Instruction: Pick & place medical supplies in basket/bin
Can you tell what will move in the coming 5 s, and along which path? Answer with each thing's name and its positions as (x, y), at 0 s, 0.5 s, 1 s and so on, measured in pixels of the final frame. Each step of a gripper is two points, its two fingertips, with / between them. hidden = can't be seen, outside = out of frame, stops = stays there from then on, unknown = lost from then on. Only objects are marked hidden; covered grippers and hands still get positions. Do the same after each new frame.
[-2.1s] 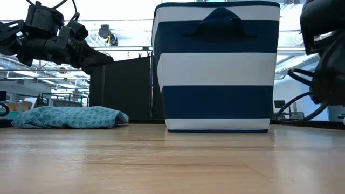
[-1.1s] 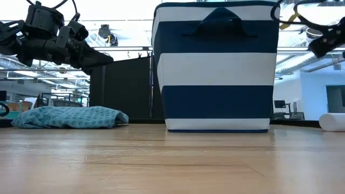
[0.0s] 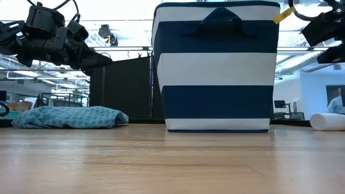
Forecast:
white plastic bottle: (330, 122) (334, 122) (338, 122) (339, 122) (336, 122) (333, 122) (336, 122) stops
navy and white striped fabric basket: (216, 66) (216, 66) (216, 66) (216, 66) (213, 66) (206, 67) (209, 70) stops
robot's right gripper: outside outside outside outside outside outside/(344, 88) outside outside outside outside outside

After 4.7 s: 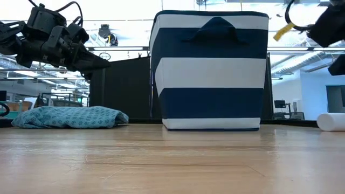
navy and white striped fabric basket: (209, 70) (209, 70) (209, 70) (209, 70) (209, 70) (208, 69) (205, 69) (202, 69) stops
robot's right gripper: outside outside outside outside outside (343, 93)/(343, 93) outside (339, 106)/(332, 105) (337, 107)/(325, 105) outside/(340, 111) outside

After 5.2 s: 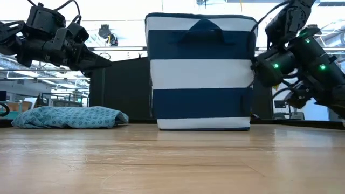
white plastic bottle: hidden (343, 122) (340, 122) (334, 122) (314, 121) (298, 121) (290, 121) (288, 122) (297, 119) (323, 104) (344, 96)
navy and white striped fabric basket: (201, 71) (196, 68) (200, 69) (203, 70) (200, 70) (195, 69) (189, 66) (186, 65) (189, 67) (196, 70) (198, 70)
robot's right gripper: outside outside/(338, 102) outside/(329, 100) outside/(338, 108) (337, 126)/(320, 117) (333, 124)/(325, 120) (320, 117)/(313, 112) (285, 119)/(281, 115) (298, 124)/(294, 122) (328, 106)/(324, 107) outside

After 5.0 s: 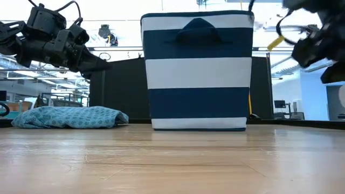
robot's right gripper: outside outside outside (213, 1)/(213, 6) (189, 30)/(189, 31) (182, 61)/(178, 60) (181, 87)/(177, 86) (194, 111)/(188, 110) (200, 121)/(194, 121) (187, 92)/(182, 88) (204, 12)/(203, 13)

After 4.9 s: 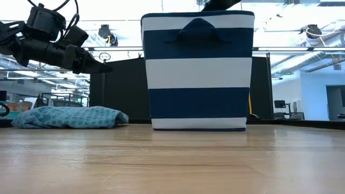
robot's left gripper: (112, 69)/(112, 69) (111, 61)/(111, 61) (104, 48)/(103, 48) (101, 49)/(101, 49) (105, 62)/(105, 62) (136, 72)/(136, 72) (156, 82)/(156, 82) (141, 71)/(141, 71) (115, 53)/(115, 53) (98, 53)/(98, 53) (93, 51)/(93, 51)
robot's right gripper: (197, 19)/(195, 21) (231, 13)/(231, 13) (248, 25)/(248, 25) outside (270, 32)/(270, 32) (252, 57)/(252, 57) (243, 59)/(243, 59) (250, 61)/(250, 61) (257, 54)/(257, 54) (273, 45)/(273, 45) (273, 44)/(273, 44)

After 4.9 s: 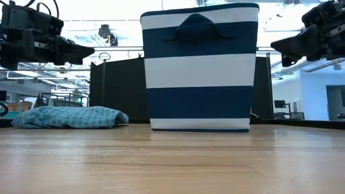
robot's right gripper: (273, 45)/(273, 45) (271, 37)/(271, 37) stops

